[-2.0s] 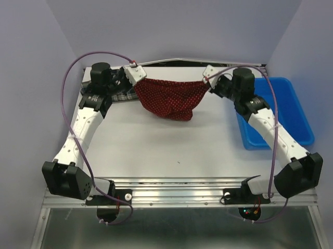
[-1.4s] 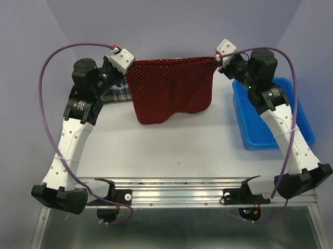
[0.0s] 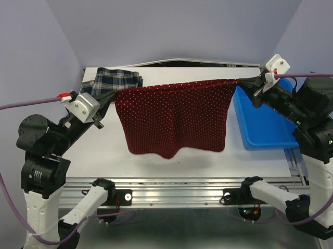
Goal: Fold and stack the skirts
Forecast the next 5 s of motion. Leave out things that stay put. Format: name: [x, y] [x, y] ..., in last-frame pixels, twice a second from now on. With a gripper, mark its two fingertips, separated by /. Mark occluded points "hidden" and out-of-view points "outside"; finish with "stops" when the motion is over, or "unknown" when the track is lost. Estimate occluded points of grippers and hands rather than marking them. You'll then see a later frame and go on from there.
red polka-dot skirt: [176, 117] [178, 141] [178, 147] [178, 147] [173, 137] [165, 134] [163, 139] [159, 146] stops
robot's left gripper: [116, 89]/[116, 89] [133, 87]/[142, 92] [122, 86]/[132, 90] [147, 129]/[149, 132] [159, 101]/[161, 103] [153, 95]/[159, 100] [142, 124]/[149, 129] [147, 122]/[153, 126] [147, 104]/[153, 111] [140, 95]/[144, 102] [137, 98]/[139, 104]
robot's right gripper: [240, 76]/[240, 76] [211, 94]/[222, 84] [206, 87]/[217, 78] [209, 126]/[214, 120] [207, 149]/[210, 142] [192, 135]/[195, 128] [198, 136]/[201, 131] [194, 173]/[194, 168] [196, 115]/[199, 110] [195, 116]/[199, 111] [195, 117]/[198, 113]

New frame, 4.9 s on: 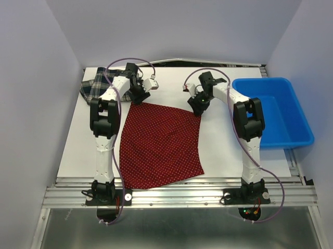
red polka-dot skirt: [159, 145] [159, 146] [161, 145] [165, 144] [169, 138] [172, 130] [176, 122] [182, 136] [184, 138] [186, 141] [186, 143]
robot's left gripper: [137, 97]/[140, 104] [138, 103]/[139, 107] [141, 101]/[143, 106] [144, 99]/[145, 103] [147, 100]/[147, 100] [147, 85]/[147, 85] [146, 87]/[146, 87] [149, 143]/[149, 143] [152, 136]/[152, 136] [156, 145]/[156, 145] [151, 156]/[153, 162]
robot's right gripper: [195, 116]/[198, 112] [197, 119]/[199, 116] [200, 118]/[200, 118] [204, 115]/[204, 115] [206, 112]/[206, 112] [213, 91]/[213, 91] [218, 99]/[218, 99] [221, 131]/[221, 131] [220, 120]/[220, 120] [227, 130]/[227, 130] [225, 146]/[227, 135]

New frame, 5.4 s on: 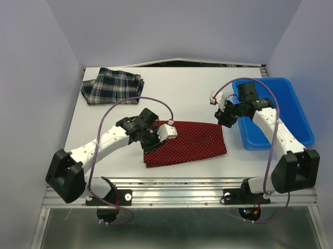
red polka-dot skirt: [184, 143] [180, 136] [178, 127] [177, 124] [175, 129] [173, 132] [173, 133] [174, 137] [174, 149] [174, 146] [174, 141]
robot's left gripper: [154, 146]/[155, 151] [151, 140]/[152, 142] [156, 103]/[159, 106] [145, 108]/[154, 118] [161, 147]/[165, 159] [172, 158]/[174, 170] [179, 162]/[180, 167] [177, 168]/[177, 168] [173, 181]/[173, 181] [176, 166]/[176, 166] [175, 130]/[175, 130]
robot's right gripper: [218, 124]/[221, 115] [214, 144]/[216, 138] [187, 157]/[188, 151] [191, 138]/[194, 134] [184, 154]/[186, 153] [176, 144]/[178, 144] [176, 147]/[178, 147] [177, 149]/[179, 149] [174, 120]/[178, 117] [173, 122]/[175, 119] [172, 130]/[173, 129]

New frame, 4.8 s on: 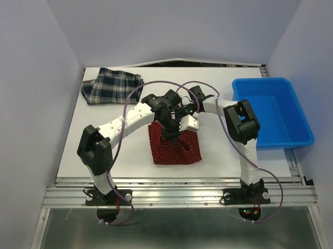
red polka-dot skirt: [174, 144] [173, 137] [172, 136] [171, 135] [171, 135] [173, 134] [174, 132] [174, 132] [173, 132] [172, 131] [171, 130]
robot's left gripper: [176, 142]/[176, 142] [171, 122]/[171, 122] [170, 120]/[170, 122] [168, 99]/[170, 106] [159, 121]/[163, 125] [152, 122]/[158, 124] [113, 112]/[127, 110] [112, 131]/[123, 122] [118, 134]/[129, 125] [133, 134]/[143, 127] [144, 136]/[154, 130]
robot's right gripper: [172, 129]/[173, 127] [172, 131]/[173, 129] [170, 121]/[176, 117] [187, 104]/[196, 102] [181, 123]/[185, 122] [186, 124]/[190, 123] [157, 107]/[164, 104] [148, 128]/[154, 124] [148, 127]/[150, 125] [148, 125]/[148, 125] [149, 121]/[149, 121]

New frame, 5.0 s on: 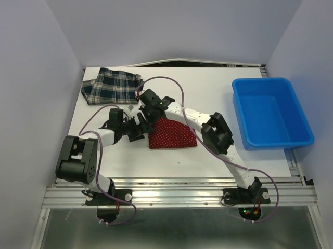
red polka-dot skirt: [171, 130] [169, 126] [164, 115] [155, 89] [139, 84] [122, 73] [115, 76] [111, 80] stops
robot's left gripper: [144, 136]/[154, 130] [152, 129]/[159, 125] [152, 111]/[152, 111] [146, 81]/[146, 81] [129, 78]/[130, 78] [112, 68]/[113, 68] [102, 72]/[103, 72] [87, 80]/[96, 79] [71, 73]/[88, 73] [91, 77]/[110, 82] [121, 112]/[137, 118]
robot's right gripper: [149, 121]/[149, 121] [150, 115]/[150, 115] [157, 104]/[172, 99] [194, 91]/[210, 88] [193, 98]/[209, 95] [193, 98]/[209, 95] [192, 98]/[208, 96] [193, 98]/[208, 96] [198, 95]/[214, 92] [217, 106]/[233, 106] [215, 127]/[231, 125]

